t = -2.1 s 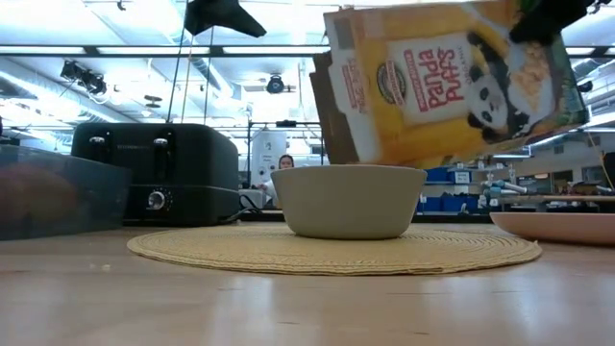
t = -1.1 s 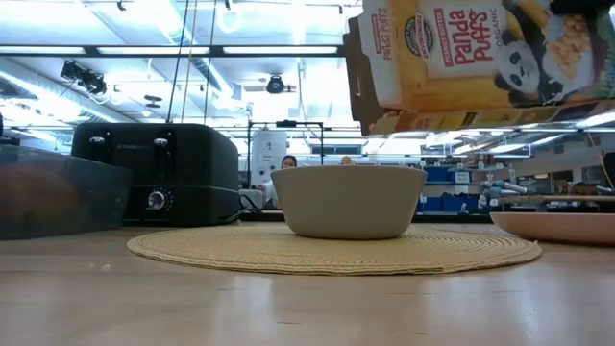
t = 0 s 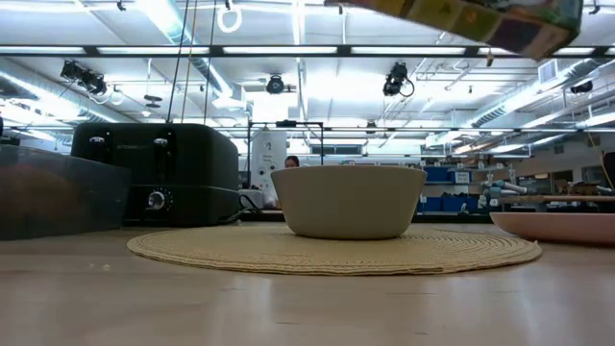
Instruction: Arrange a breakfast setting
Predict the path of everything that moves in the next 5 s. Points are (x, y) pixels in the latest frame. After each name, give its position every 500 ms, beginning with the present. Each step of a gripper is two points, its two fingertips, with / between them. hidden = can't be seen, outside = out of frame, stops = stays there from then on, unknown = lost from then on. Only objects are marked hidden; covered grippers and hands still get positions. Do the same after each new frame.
Panda Puffs cereal box: (476, 8) hidden hidden hidden hidden hidden hidden (375, 3) (380, 7) (386, 13) (437, 86)
robot's right gripper: outside outside outside outside outside outside outside outside outside outside (426, 80)/(433, 81)

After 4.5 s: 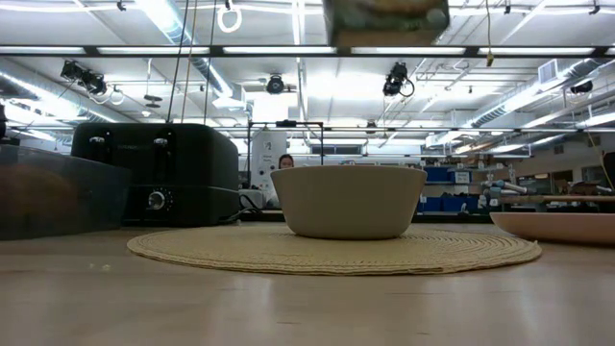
Panda Puffs cereal box: (386, 13) (437, 86) (470, 134) (462, 145) (460, 148) stops
robot's left gripper: outside outside outside outside outside outside outside outside (206, 59)/(222, 46) (198, 132)/(224, 129) (203, 136)/(216, 134)
robot's right gripper: outside (426, 80)/(433, 81) (465, 132)/(474, 131) (454, 146)/(466, 146) (453, 156)/(479, 155) (486, 147)/(510, 144) (504, 133)/(527, 129) (492, 63)/(510, 76) outside outside outside

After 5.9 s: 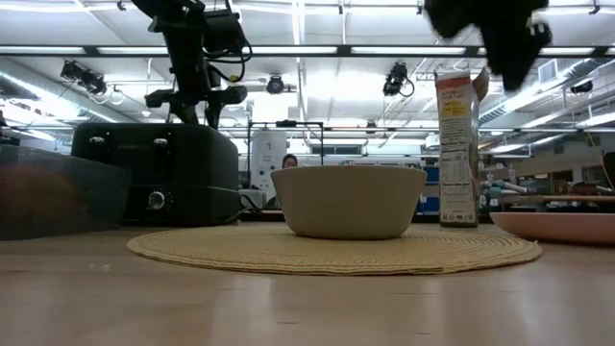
pink plate: (578, 227) (578, 227) (575, 216) (531, 143) (368, 38) (259, 104) (151, 169) (121, 217) (117, 236) stops
robot's right gripper: (500, 78)/(513, 93) (522, 225)/(540, 223) (545, 240)/(552, 238) (535, 111)/(536, 112) outside (350, 123)/(345, 121) (314, 223)/(308, 220) (290, 211)/(272, 199) (417, 63)/(384, 67) (481, 178)/(463, 178) (420, 190)/(408, 188)

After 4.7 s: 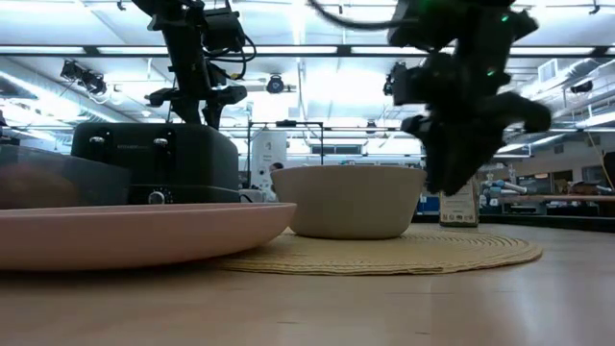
beige bowl: (349, 201) (333, 201) stops
slice of bread: hidden hidden hidden hidden hidden hidden (209, 136) (203, 98) (193, 59) (176, 73) (155, 122)
robot's left gripper: (204, 136)/(216, 137) (205, 137)/(217, 137) (208, 124)/(220, 123) (204, 137)/(217, 136) (203, 143)/(216, 142) (205, 143)/(210, 143) (209, 123)/(215, 122) (201, 94)/(207, 94) (201, 41)/(205, 36) (175, 49)/(176, 36) (150, 137)/(149, 127)
robot's right gripper: (447, 196)/(433, 194) (421, 190)/(409, 188) (432, 122)/(424, 127) (439, 109)/(432, 115) (439, 115)/(432, 121) (444, 113)/(436, 120) (442, 114)/(434, 120) (441, 114)/(434, 120) (442, 114)/(435, 120) (445, 112)/(437, 119) (454, 106)/(444, 116)

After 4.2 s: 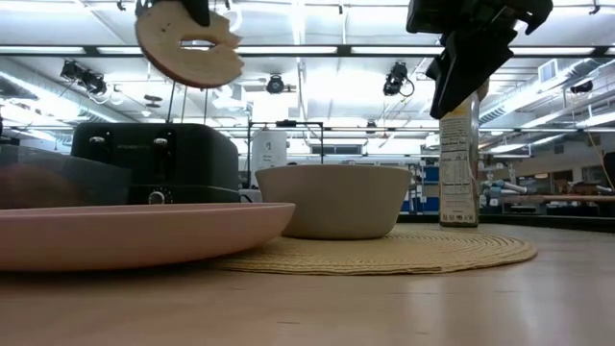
slice of bread: (188, 44) (168, 93) (147, 142) (130, 182) (120, 210) stops
robot's left gripper: (201, 36)/(205, 29) (161, 73)/(160, 59) (157, 150)/(155, 140) (171, 163)/(170, 152) (166, 171)/(162, 158) (93, 120)/(87, 108) (23, 125)/(48, 123) (38, 150)/(66, 151) (36, 155)/(56, 153) (29, 171)/(37, 175) (36, 140)/(38, 136)
robot's right gripper: (442, 114)/(435, 120) (445, 111)/(437, 118) (454, 106)/(444, 116) (452, 101)/(440, 110) (451, 101)/(440, 110) (445, 106)/(434, 113) (444, 106)/(434, 112) (443, 104)/(432, 111) (443, 104)/(433, 112) (445, 105)/(435, 113) (453, 108)/(442, 115)

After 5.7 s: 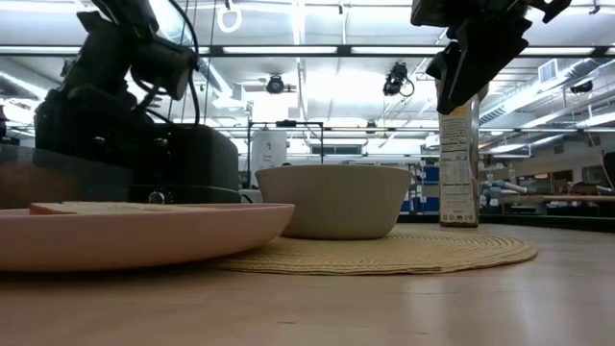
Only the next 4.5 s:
red-yellow apple: (23, 195) (16, 194) (9, 194) (4, 194) (4, 191) (9, 184) (44, 169) (86, 153) (120, 139) hidden
translucent plastic container: (53, 192) (53, 192) (53, 192) (53, 192) (60, 192) (69, 192) (67, 192) (62, 192) stops
robot's left gripper: (40, 170)/(56, 173) (20, 174)/(24, 176) (0, 188)/(8, 191) outside (8, 211)/(28, 210) (47, 219)/(70, 222) (29, 175)/(49, 174) (153, 139)/(178, 123) (146, 156)/(174, 143) (269, 16)/outside
robot's right gripper: (452, 108)/(442, 115) (457, 109)/(447, 117) (457, 110)/(447, 118) (458, 110)/(448, 118) (459, 111)/(450, 119) (464, 114)/(454, 121) (468, 116)/(457, 123) (468, 116)/(456, 122) (471, 110)/(460, 118) outside

